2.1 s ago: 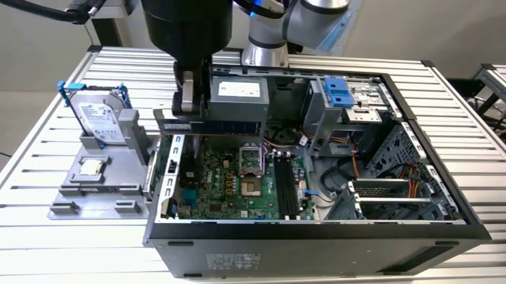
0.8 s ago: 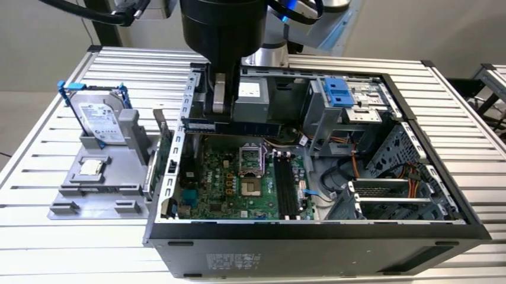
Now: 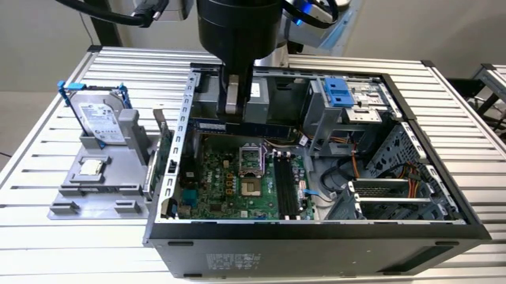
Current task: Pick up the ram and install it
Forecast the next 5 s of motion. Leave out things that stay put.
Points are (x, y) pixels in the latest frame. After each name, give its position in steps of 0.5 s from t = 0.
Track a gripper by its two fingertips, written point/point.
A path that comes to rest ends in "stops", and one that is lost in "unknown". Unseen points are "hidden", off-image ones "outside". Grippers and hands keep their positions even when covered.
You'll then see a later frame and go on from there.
blue RAM stick: (243, 129) (250, 129) (258, 129) (266, 129) (274, 129) (283, 129) (294, 128) (304, 128) (310, 127) (315, 128) (317, 129)
gripper: (234, 127)/(234, 127) (240, 127)/(240, 127) (247, 127)/(247, 127) (256, 127)/(256, 127) (265, 126)/(265, 126) (276, 126)/(276, 126) (286, 125)/(286, 125) (294, 124)/(294, 124) (301, 125)/(301, 125) (305, 125)/(305, 125) (307, 126)/(307, 126)

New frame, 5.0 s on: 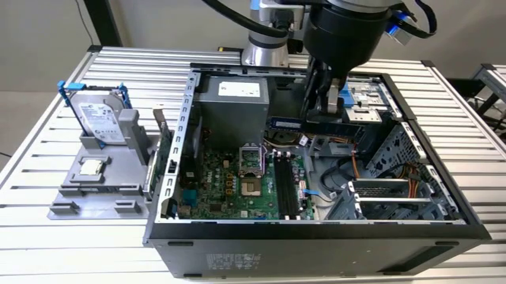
blue RAM stick: (317, 129) (318, 126) (319, 124) (320, 122) (321, 119) (322, 117) (323, 114) stops
gripper: (307, 126)/(307, 126) (307, 126)/(307, 126) (309, 125)/(309, 125) (311, 121)/(311, 121) (311, 116)/(311, 116) (312, 113)/(312, 113) stops

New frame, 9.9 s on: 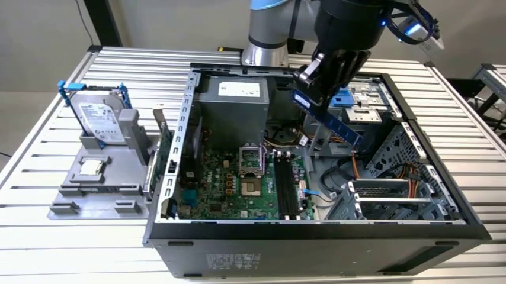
blue RAM stick: (326, 117) (326, 118) (325, 119) (325, 121) (324, 123) (323, 124) (323, 126) (324, 127) (325, 129) (325, 131) (325, 135)
gripper: (317, 112)/(317, 112) (317, 112)/(317, 112) (318, 112)/(318, 112) (318, 112)/(318, 112) (318, 112)/(318, 112) (318, 112)/(318, 112) (319, 113)/(319, 113) (319, 113)/(319, 113) (319, 115)/(319, 115) (322, 119)/(322, 119) (322, 122)/(322, 122)

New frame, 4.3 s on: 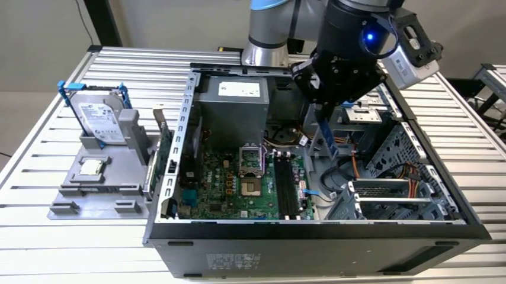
blue RAM stick: (325, 130) (325, 133) (325, 136) (324, 140) (323, 143) (322, 146) (321, 149) (320, 153) (317, 156) (314, 160) (312, 163)
gripper: (321, 118)/(321, 118) (323, 121)/(323, 121) (322, 124)/(322, 124) (321, 127)/(321, 127) (320, 130)/(320, 130) (319, 133)/(319, 133) (318, 135)/(318, 135) (317, 139)/(317, 139) (315, 142)/(315, 142) (313, 144)/(313, 144) (312, 146)/(312, 146)

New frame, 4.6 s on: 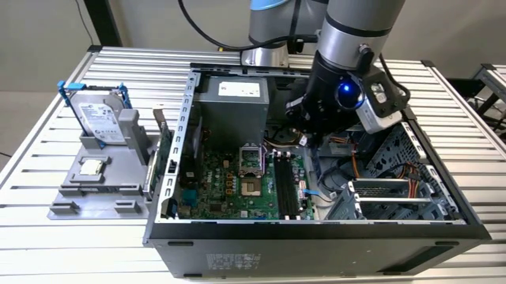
blue RAM stick: (314, 161) (311, 164) (308, 167) (306, 170) (303, 174) (302, 177) (301, 181) (299, 180) stops
gripper: (313, 144)/(313, 144) (311, 147)/(311, 147) (310, 150)/(310, 150) (303, 153)/(303, 153) (299, 156)/(299, 156) (299, 162)/(299, 162) (300, 169)/(300, 169) (299, 169)/(299, 169) (296, 168)/(296, 168) (296, 170)/(296, 170) (297, 173)/(297, 173)

